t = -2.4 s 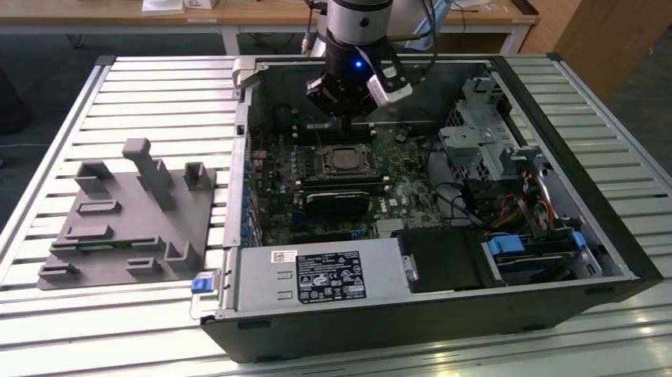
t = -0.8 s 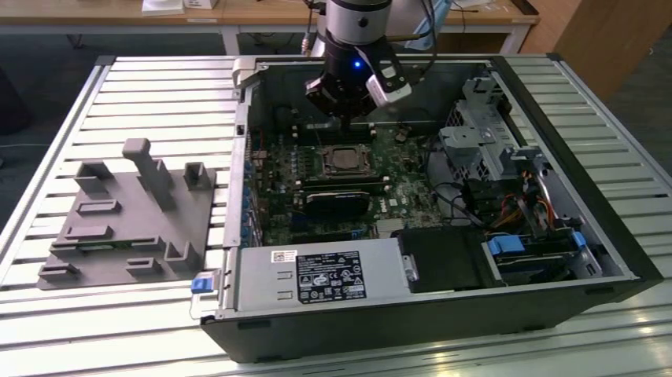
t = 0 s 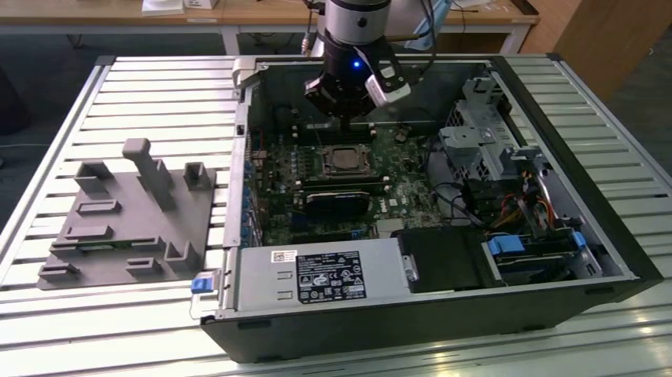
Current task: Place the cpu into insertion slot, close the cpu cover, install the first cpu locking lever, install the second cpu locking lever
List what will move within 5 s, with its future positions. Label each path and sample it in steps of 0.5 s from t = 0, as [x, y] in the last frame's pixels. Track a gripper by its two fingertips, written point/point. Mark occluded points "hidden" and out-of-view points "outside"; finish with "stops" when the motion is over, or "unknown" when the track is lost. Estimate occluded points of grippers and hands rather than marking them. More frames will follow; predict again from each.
gripper: [343, 137]/[343, 137] [340, 137]/[340, 137] [338, 137]/[337, 137] [336, 137]/[336, 137] [332, 138]/[331, 138] [326, 138]/[326, 138] [319, 139]/[319, 139] [316, 139]/[316, 139] [314, 139]/[314, 139] [311, 138]/[311, 138] [309, 138]/[308, 138]

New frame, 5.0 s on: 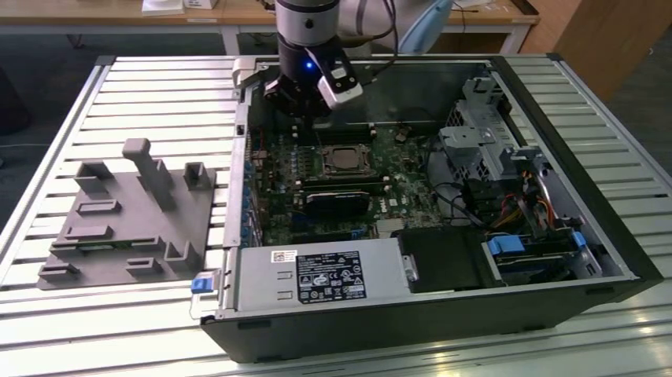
metal cpu locking lever: [319, 139] [319, 139] [319, 139] [320, 139] [322, 137] [332, 137] [340, 138] stops
gripper: [309, 138]/[308, 138] [307, 134]/[307, 134] [307, 132]/[306, 132] [310, 132]/[309, 132] [318, 131]/[318, 131] [326, 131]/[326, 131] [329, 130]/[329, 130] [329, 128]/[329, 128] [330, 130]/[330, 130] [335, 131]/[334, 131] [336, 133]/[336, 133]

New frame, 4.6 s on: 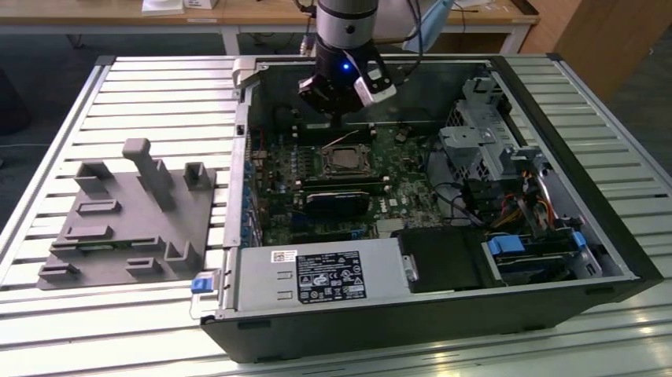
gripper: [335, 132]/[335, 132] [336, 133]/[336, 133] [339, 134]/[339, 134] [341, 135]/[341, 135] [341, 136]/[341, 136] [342, 136]/[342, 136] [342, 137]/[342, 137] [343, 138]/[342, 138] stops

